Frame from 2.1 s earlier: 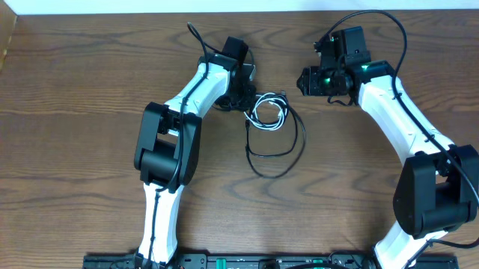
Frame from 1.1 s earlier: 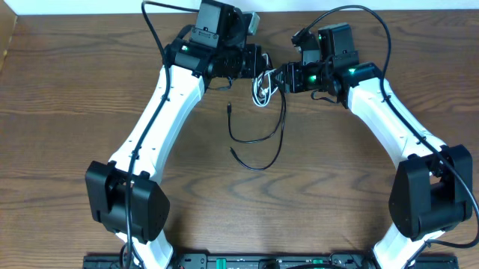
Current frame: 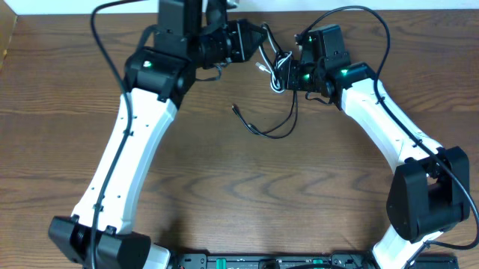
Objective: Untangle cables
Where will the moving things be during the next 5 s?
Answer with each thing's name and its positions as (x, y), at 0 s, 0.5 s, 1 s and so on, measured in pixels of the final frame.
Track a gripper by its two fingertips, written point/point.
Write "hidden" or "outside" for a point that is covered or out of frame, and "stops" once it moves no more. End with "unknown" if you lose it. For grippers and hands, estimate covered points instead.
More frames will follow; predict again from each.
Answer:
white cable: (275, 67) (260, 99) (260, 99) (260, 99) (261, 100) (262, 100) (262, 91) (263, 67) (275, 72) stops
long black cable: (275, 93) (266, 114) (266, 114) (266, 114) (267, 114) (268, 114) (268, 107) (268, 91) (276, 93) stops
short black cable: (278, 104) (284, 123) (284, 123) (284, 123) (284, 122) (284, 122) (282, 113) (277, 94) (287, 99) stops
robot's left gripper: (266, 31)/(267, 31) outside (243, 39)/(244, 39) (252, 76)/(265, 73) (250, 91)/(267, 91) (252, 95)/(260, 95) (259, 75)/(260, 75) (257, 56)/(258, 56) (272, 61)/(273, 61) (277, 61)/(278, 61) (261, 57)/(263, 57)
robot's right gripper: (277, 75)/(292, 77) (288, 101)/(302, 103) (286, 99)/(301, 100) (285, 99)/(301, 100) (285, 100)/(302, 101) (285, 100)/(302, 102) (286, 100)/(300, 101) (284, 86)/(296, 85) (286, 75)/(297, 76) (285, 82)/(286, 82) (276, 86)/(276, 86)

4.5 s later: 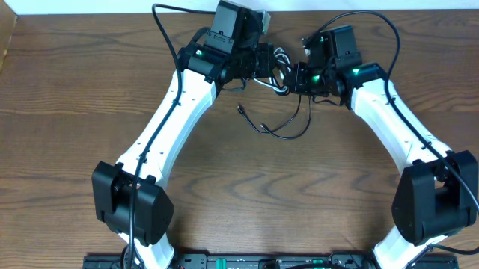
white cable: (276, 72) (274, 71) (271, 70) (271, 68) (281, 62) (290, 57) (284, 81) (301, 93) (320, 104) (326, 116) (328, 130)
long black cable: (275, 97) (273, 94) (271, 92) (271, 89) (280, 83) (290, 78) (267, 85) (269, 82) (271, 85) (262, 95) (250, 101)
short black cable: (289, 103) (286, 102) (283, 101) (282, 99) (288, 94) (295, 90) (275, 113) (277, 120) (286, 125) (294, 130) (303, 134)
robot's left gripper: (277, 61)/(278, 61) (261, 57)/(263, 57) (243, 60)/(244, 60) (278, 49)/(279, 49) (288, 54)/(288, 54) (277, 39)/(278, 38) (264, 30)/(265, 30) (254, 47)/(255, 47) (225, 63)/(227, 62) (193, 70)/(195, 70) (159, 73)/(161, 73)
robot's right gripper: (285, 82)/(286, 82) (276, 86)/(276, 86) (304, 61)/(304, 61) (299, 75)/(309, 75) (287, 75)/(294, 73) (313, 82)/(313, 82) (319, 101)/(319, 101) (359, 107)/(359, 107) (392, 112)/(392, 112) (409, 119)/(409, 119) (438, 129)/(438, 129)

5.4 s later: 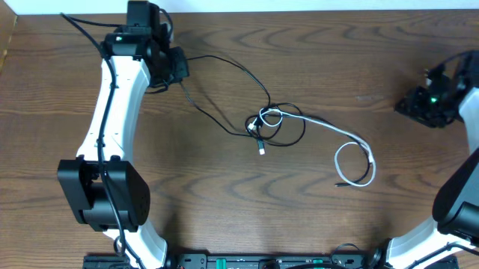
white cable: (329, 141) (328, 141) (328, 141) (328, 141) (328, 140) (324, 139) (314, 130) (281, 81) (290, 98) (276, 93) (266, 86)
long black cable: (241, 105) (241, 113) (241, 114) (241, 114) (241, 114) (244, 113) (262, 109) (254, 76) (266, 123) (254, 134) (235, 147)
short black cable: (311, 137) (311, 137) (311, 137) (311, 137) (311, 137) (310, 133) (309, 119) (292, 75) (287, 103) (272, 101) (253, 131)
robot's left gripper: (184, 73)/(187, 72) (221, 83)/(238, 81) (260, 115)/(267, 111) (268, 120)/(274, 116) (263, 121)/(268, 118) (269, 107)/(270, 106) (302, 62)/(303, 62) (294, 10)/(295, 10) (297, 20)/(298, 21) (292, 20)/(293, 21) (291, 6)/(292, 6)
robot's right gripper: (394, 106)/(408, 113) (380, 96)/(395, 102) (378, 96)/(396, 103) (377, 96)/(397, 103) (377, 96)/(397, 104) (374, 96)/(394, 104) (347, 69)/(374, 61) (327, 70)/(353, 58) (299, 54)/(323, 43) (277, 61)/(299, 50) (262, 79)/(281, 75)

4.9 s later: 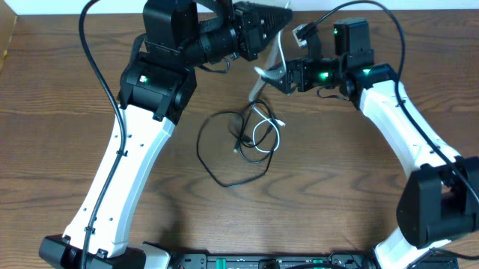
white cable: (268, 90) (260, 74) (253, 58) (252, 45) (281, 42) (323, 34) (365, 51) (395, 49) (424, 48) (448, 48) (451, 57)
long black cable: (235, 147) (233, 145) (231, 142) (232, 138) (249, 127) (277, 112) stops
short black cable: (253, 133) (255, 124) (257, 114) (266, 106) (298, 102) (325, 105) stops
robot's left gripper: (291, 12)/(292, 13) outside outside outside (213, 2)/(214, 2) (221, 35)/(222, 34) (209, 41)/(233, 35) (208, 41)/(233, 35) (208, 41)/(233, 35) (208, 41)/(233, 35) (224, 47)/(249, 42)
robot's right gripper: (263, 76)/(282, 70) (260, 78)/(275, 67) (245, 71)/(249, 66) (251, 43)/(251, 43) (331, 9)/(331, 9) (375, 2)/(375, 2) outside outside outside (458, 15)/outside (441, 13)/(471, 33)

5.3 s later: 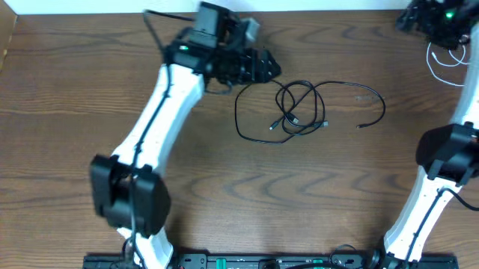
long black cable: (277, 112) (277, 112) (270, 109) (263, 107) (256, 107) (250, 107) (238, 104) (221, 100) (224, 102) (237, 91) (256, 71)
short black cable: (325, 105) (325, 105) (315, 97) (305, 88) (272, 81) (251, 78) (230, 75) (204, 72) (208, 73) (217, 79) (231, 88)
robot's left gripper: (259, 73)/(283, 71) (280, 97)/(295, 98) (287, 99)/(289, 99) (290, 59)/(292, 59) (254, 26)/(256, 26) (234, 23)/(235, 23) outside outside outside (203, 22)/(204, 22) (207, 58)/(208, 58)
robot's right gripper: (394, 22)/(425, 35) (378, 25)/(406, 33) (380, 26)/(405, 33) (361, 38)/(387, 43) (303, 50)/(330, 47) (256, 56)/(284, 55) (250, 59)/(278, 58) (228, 50)/(254, 46) (222, 98)/(230, 83) (243, 70)/(243, 70) (297, 0)/(297, 0)

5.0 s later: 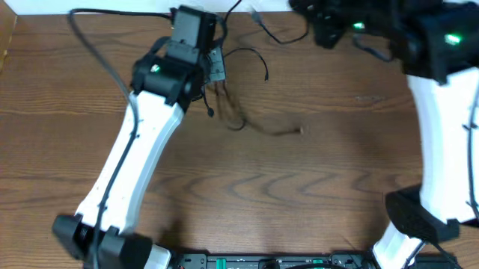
long black cable: (256, 71) (299, 49) hidden (466, 163) (438, 93) (447, 119) (449, 118) (450, 115) (451, 111) stops
short black cable: (231, 88) (231, 93) (216, 91) (214, 91) (214, 91) (214, 91) (219, 88) (233, 81) (246, 74) (251, 71) (246, 73)
robot's left gripper: (207, 58)/(208, 58) (211, 73)/(213, 73) (180, 74)/(182, 74) (182, 74)/(183, 74) (182, 74)/(183, 74) (182, 74)/(183, 74) (182, 74)/(184, 74) (242, 46)/(243, 46) (241, 25)/(242, 25) stops
robot's right gripper: (297, 0)/(297, 0) outside outside outside outside outside outside (396, 38)/(415, 41) (294, 48)/(312, 41) (247, 59)/(263, 55) (233, 61)/(235, 61)

